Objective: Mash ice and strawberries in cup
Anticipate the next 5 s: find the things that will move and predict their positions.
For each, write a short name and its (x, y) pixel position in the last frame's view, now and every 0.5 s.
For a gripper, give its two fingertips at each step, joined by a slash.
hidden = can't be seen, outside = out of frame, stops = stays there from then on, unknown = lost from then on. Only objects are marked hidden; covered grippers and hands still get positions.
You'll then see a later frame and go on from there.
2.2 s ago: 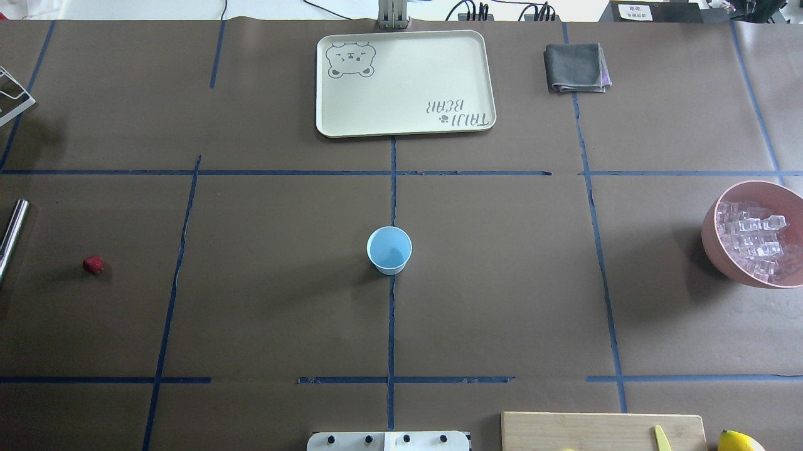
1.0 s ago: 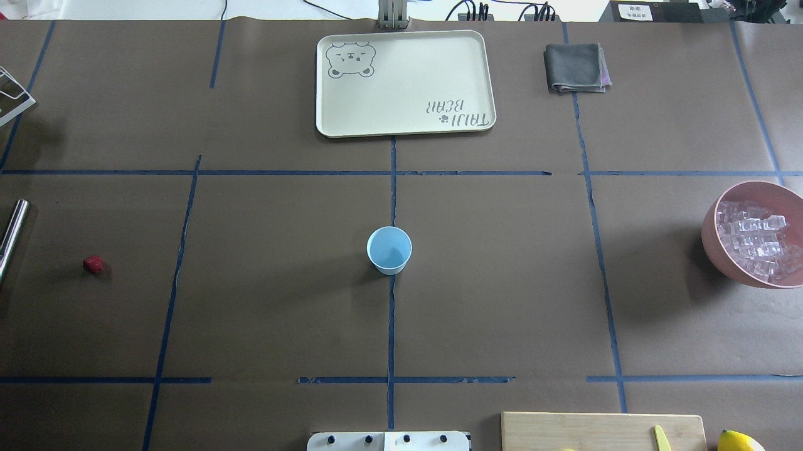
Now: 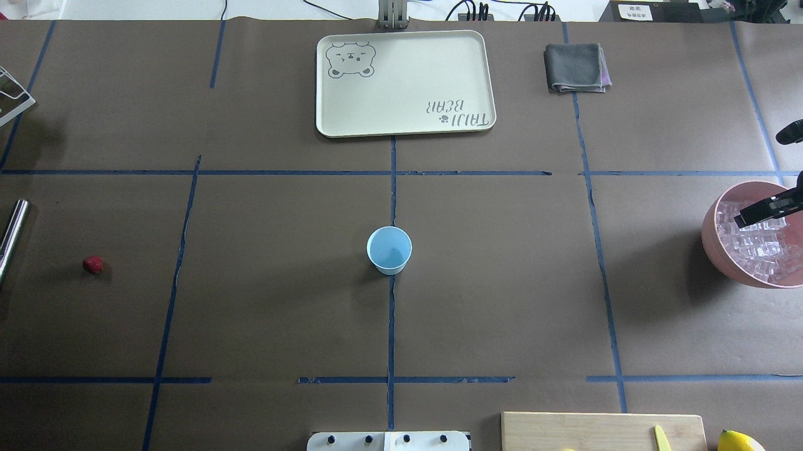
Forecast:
clear ice cube: (745, 227) (745, 227) (745, 227) (745, 227) (745, 227) (745, 227) (745, 225) (737, 215) (648, 169) (524, 189) hidden
robot's right gripper: (737, 223)/(774, 212) (736, 230)/(761, 221) (736, 229)/(759, 221) (734, 228)/(756, 220) (736, 229)/(755, 223) (738, 231)/(754, 225) (739, 229)/(750, 225) (727, 198)/(740, 194) (640, 165)/(654, 164) (504, 191)/(518, 192) (420, 224)/(434, 226)

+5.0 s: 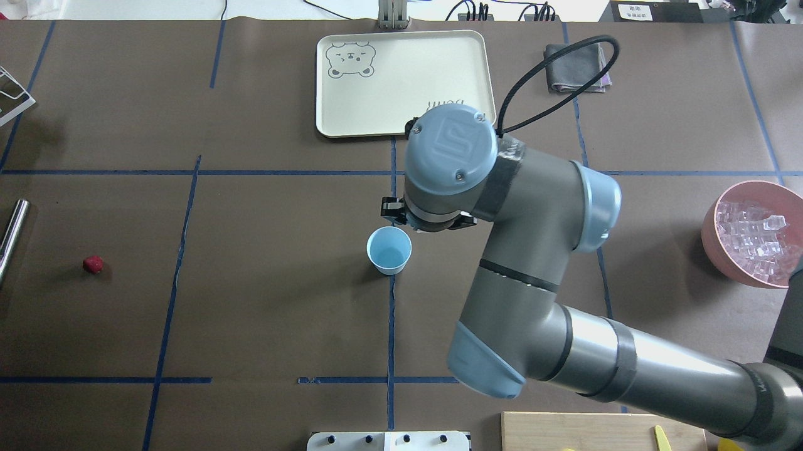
robot's right gripper: (418, 225)/(432, 226) (384, 242)/(397, 243) (373, 243)/(398, 245) (362, 233)/(412, 237) (418, 209)/(469, 207) (566, 208)/(616, 193) (708, 218)/(756, 197) (762, 254)/outside (759, 252)/outside (750, 254)/(791, 241) (746, 258)/(784, 245)

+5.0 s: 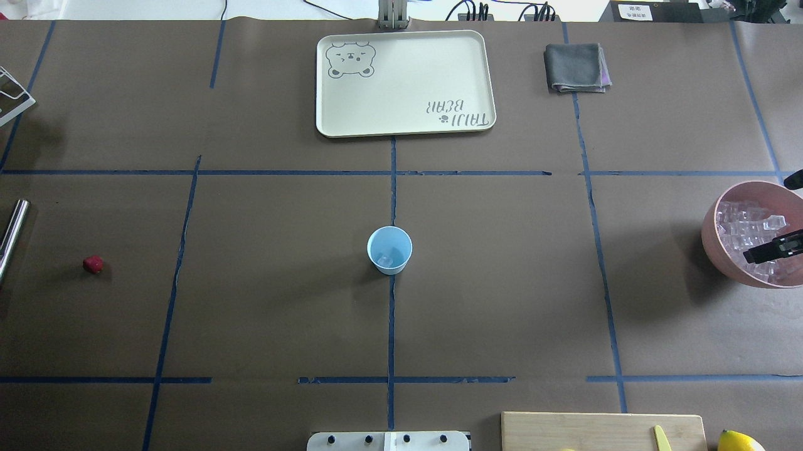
clear ice cube: (765, 249) (764, 251) (760, 250) (728, 219) (682, 183) (573, 192) (440, 213) hidden hidden hidden (395, 259)
robot's right gripper: (746, 258)/(784, 245) (751, 256)/(775, 248) (756, 253)/(768, 249) (745, 226)/(758, 222) (672, 183)/(687, 181) (533, 195)/(548, 194) (421, 215)/(436, 216) (379, 234)/(393, 235) (378, 246)/(392, 246) (374, 246)/(397, 247) (357, 243)/(408, 245)

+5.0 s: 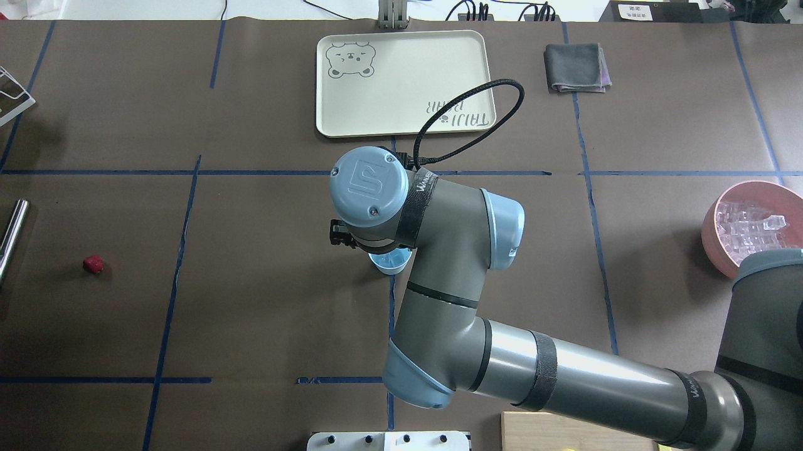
robot's right gripper: (357, 243)/(408, 245) (408, 219)/(460, 219) (556, 197)/(607, 185) (717, 197)/(764, 175) (763, 219)/outside (770, 230)/outside (758, 233)/(795, 220) (757, 233)/(795, 225) (759, 234)/(796, 228) (762, 233)/(798, 227) (756, 228)/(791, 222)

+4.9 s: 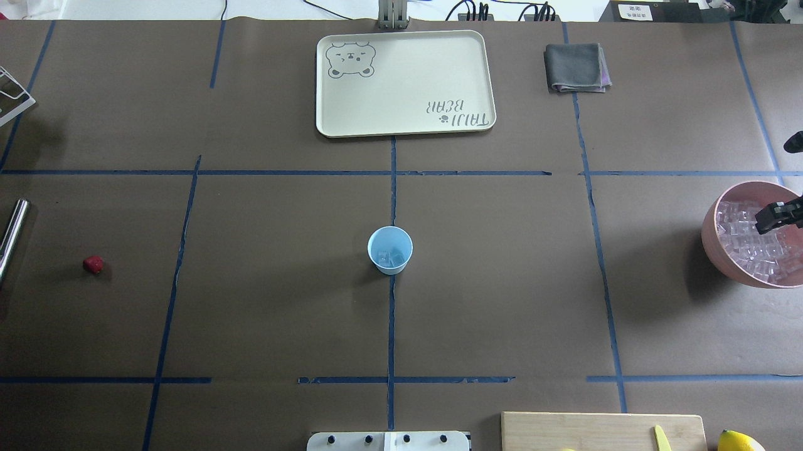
clear ice cube: (774, 223) (774, 223) (773, 223) (770, 223) (739, 216) (661, 200) (582, 185) (499, 186) hidden hidden hidden
robot's right gripper: (759, 230)/(794, 224) (754, 225)/(787, 220) (755, 226)/(787, 220) (765, 227)/(779, 224) (759, 216)/(772, 214) (726, 181)/(740, 178) (605, 164)/(620, 161) (478, 187)/(494, 186) (397, 224)/(412, 224) (381, 239)/(394, 239) (376, 246)/(400, 245)

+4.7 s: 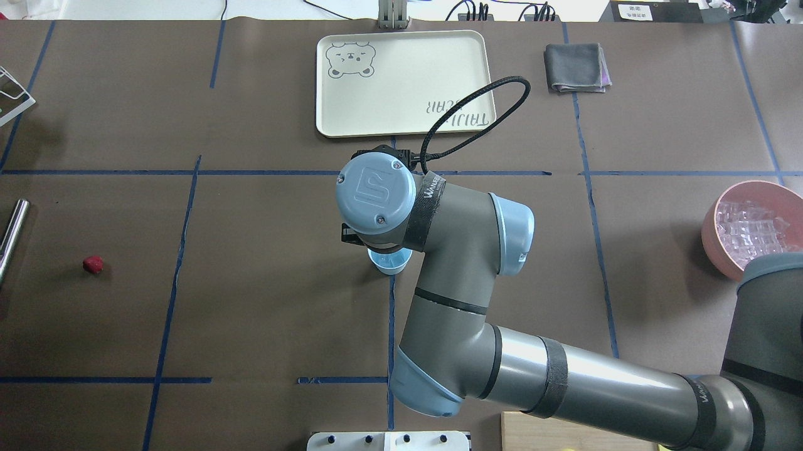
robot's left gripper: outside outside outside outside outside outside outside (20, 189)/(60, 199) (60, 237)/(100, 245) (64, 252)/(104, 260) (73, 259)/(113, 268)
robot's right gripper: (382, 242)/(396, 242) (367, 246)/(408, 246) (384, 212)/(435, 211) (513, 162)/(563, 153) (678, 157)/(724, 140) outside outside outside stops

